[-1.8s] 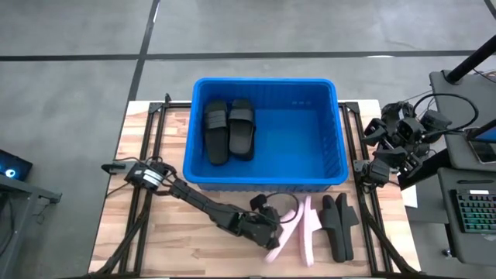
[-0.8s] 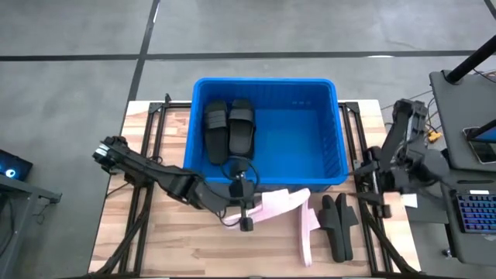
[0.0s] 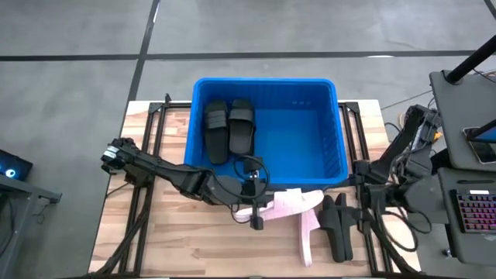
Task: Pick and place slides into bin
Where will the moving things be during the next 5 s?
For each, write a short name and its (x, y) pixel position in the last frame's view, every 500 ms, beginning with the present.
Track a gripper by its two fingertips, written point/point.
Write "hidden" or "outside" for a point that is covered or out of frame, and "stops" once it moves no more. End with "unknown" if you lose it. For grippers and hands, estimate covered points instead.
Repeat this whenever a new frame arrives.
pink slide sandal: (281, 205) (281, 205) (290, 199) (310, 180) (326, 165) (327, 163) (322, 165) (314, 164) (303, 164) (291, 156) (270, 153)
robot's left gripper: (286, 190)/(286, 190) (286, 192)/(286, 192) (283, 177)/(284, 187) (257, 148)/(260, 168) (253, 146)/(255, 171) (275, 143)/(279, 168) (279, 154)/(280, 180) (283, 163)/(283, 188) (283, 167)/(283, 180) (279, 160)/(280, 164) (272, 159)/(273, 163)
robot's right gripper: (328, 206)/(327, 189) (310, 207)/(309, 192) (315, 201)/(315, 199) (338, 197)/(338, 195) (367, 176)/(367, 174) (362, 180)/(362, 178) (350, 174)/(350, 172) (349, 173)/(349, 171) (341, 181)/(341, 179) (333, 164)/(332, 155) (338, 151)/(335, 142)

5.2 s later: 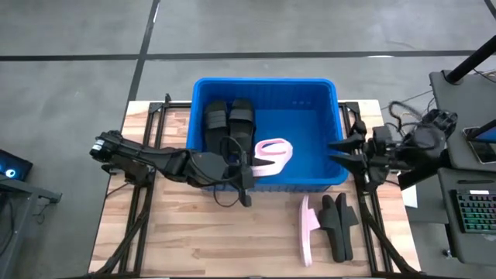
pink slide sandal: (270, 157) (270, 154) (267, 147) (260, 138) (258, 135) (262, 125) (266, 113) (264, 124) (273, 130) (270, 129) (266, 132)
robot's left gripper: (273, 162)/(274, 165) (273, 160)/(273, 163) (270, 156)/(269, 159) (265, 150)/(265, 152) (263, 147)/(262, 149) (253, 137)/(253, 149) (214, 122)/(219, 141) (192, 118)/(197, 136) (191, 116)/(198, 134) (191, 113)/(198, 130) (195, 116)/(202, 132)
robot's right gripper: (329, 155)/(327, 146) (308, 150)/(309, 143) (281, 144)/(283, 136) (268, 130)/(273, 118) (268, 121)/(269, 118) (272, 107)/(272, 107) (272, 96)/(272, 96) (268, 108)/(268, 108) (277, 116)/(277, 116) (273, 117)/(273, 117) (270, 120)/(270, 119)

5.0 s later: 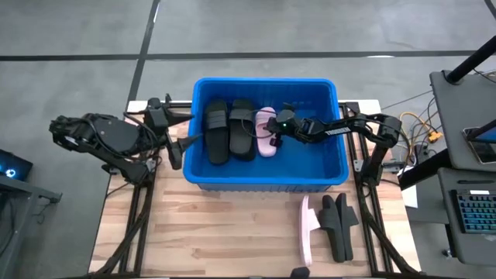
robot's left gripper: (195, 116)/(202, 132) (195, 118)/(203, 134) (196, 119)/(202, 136) (200, 122)/(207, 139) (204, 121)/(211, 138) (218, 125)/(227, 141) (222, 127)/(232, 144) (212, 120)/(222, 136) stops
robot's right gripper: (270, 120)/(270, 119) (270, 124)/(272, 117) (273, 121)/(276, 111) (282, 128)/(284, 118) (332, 195)/(329, 183) (336, 226)/(334, 214) (326, 236)/(326, 225) (318, 236)/(320, 226) (318, 230)/(322, 220) (318, 230)/(322, 220) (319, 235)/(322, 225)

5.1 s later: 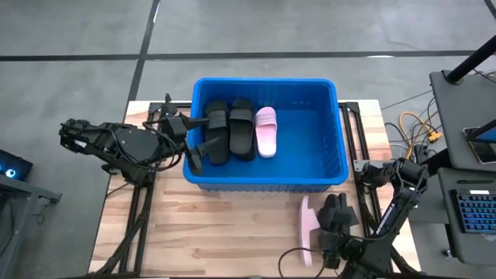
pink slide sandal: (308, 229) (308, 229) (307, 229) (301, 229) (290, 209) (273, 155) (274, 125) (274, 116) (271, 119) (269, 121) (267, 123)
robot's left gripper: (210, 120)/(219, 136) (211, 120)/(219, 136) (210, 119)/(219, 136) (206, 116)/(214, 133) (196, 111)/(205, 128) (177, 100)/(185, 118) (172, 94)/(181, 112) (163, 87)/(174, 104) stops
robot's right gripper: (319, 237)/(321, 226) (315, 232)/(318, 222) (315, 224)/(315, 222) (308, 224)/(308, 224) (296, 201)/(296, 201) (281, 142)/(281, 142) (283, 103)/(283, 103) (277, 103)/(277, 103) (273, 108)/(273, 108) (265, 113)/(266, 111) (263, 118)/(264, 108)

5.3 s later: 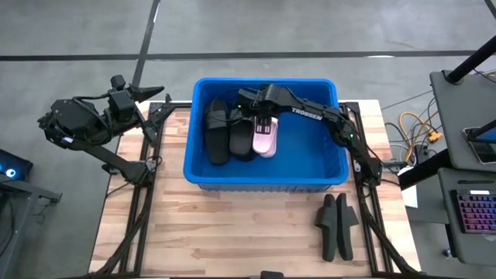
black slide sandal: (328, 226) (328, 226) (328, 226) (328, 226) (328, 226) (328, 226) (328, 225) (327, 224) (323, 230) (308, 246) (279, 191)
robot's left gripper: (166, 88)/(176, 105) (171, 91)/(181, 108) (182, 98)/(193, 115) (195, 108)/(205, 126) stops
robot's right gripper: (263, 114)/(264, 103) (259, 113)/(263, 102) (288, 149)/(292, 136) (301, 211)/(302, 197) (319, 226)/(320, 214) (321, 231)/(321, 220) (319, 224)/(319, 213) (319, 218)/(319, 212) (312, 222)/(312, 222) (295, 234)/(295, 234) (277, 171)/(277, 171)

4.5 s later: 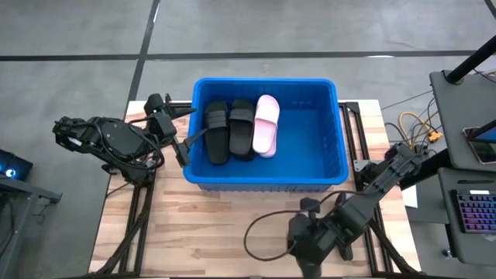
black slide sandal: (308, 246) (279, 191) (278, 163) (279, 132) (286, 126) (290, 127) (290, 127) (291, 130) stops
robot's left gripper: (197, 110)/(207, 128) (198, 110)/(207, 128) (195, 107)/(204, 125) (185, 97)/(197, 114) (178, 91)/(192, 106) (171, 86)/(187, 100) (170, 85)/(186, 99) (171, 85)/(187, 99) (171, 86)/(187, 100) (174, 87)/(190, 101) (178, 90)/(193, 104)
robot's right gripper: (295, 234)/(295, 234) (277, 171)/(277, 171) (284, 144)/(284, 144) (278, 112)/(278, 112) (289, 112)/(289, 112) (293, 113)/(293, 113) (290, 114)/(290, 114) (290, 118)/(293, 114) (290, 117)/(296, 109) (294, 118)/(298, 110) (319, 165)/(321, 157)

